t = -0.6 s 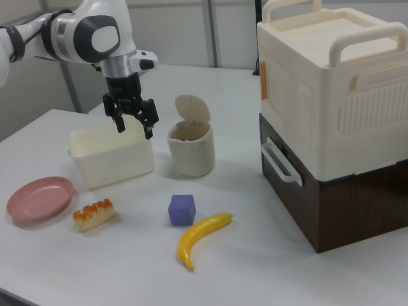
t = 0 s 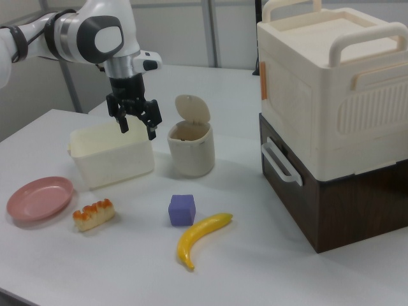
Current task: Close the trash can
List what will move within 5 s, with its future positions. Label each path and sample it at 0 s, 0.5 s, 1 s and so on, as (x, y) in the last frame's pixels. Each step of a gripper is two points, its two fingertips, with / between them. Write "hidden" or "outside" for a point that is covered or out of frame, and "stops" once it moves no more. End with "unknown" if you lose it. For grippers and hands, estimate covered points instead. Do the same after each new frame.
gripper: (153, 138)/(127, 132) (154, 138)/(129, 132) (153, 139)/(130, 133) (150, 137)/(139, 135) (159, 119)/(158, 119) (177, 78)/(176, 78) (191, 85)/(191, 85) (189, 97)/(188, 97) (189, 83)/(188, 83) (192, 93)/(191, 93) (195, 86)/(194, 86)

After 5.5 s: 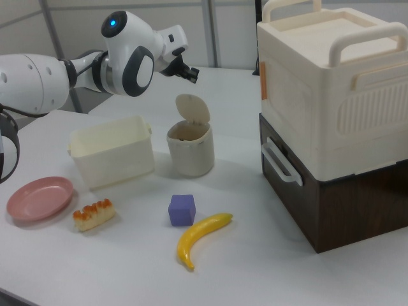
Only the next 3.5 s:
small beige trash can with hinged lid: (191, 138) (191, 143) (191, 145) stops
gripper: (195, 80)/(195, 80) (192, 104)/(192, 104) (174, 122)/(174, 122) (178, 129)/(178, 129) (180, 134)/(179, 133) (180, 135)/(180, 135) (165, 127)/(163, 127) (142, 127)/(121, 123)

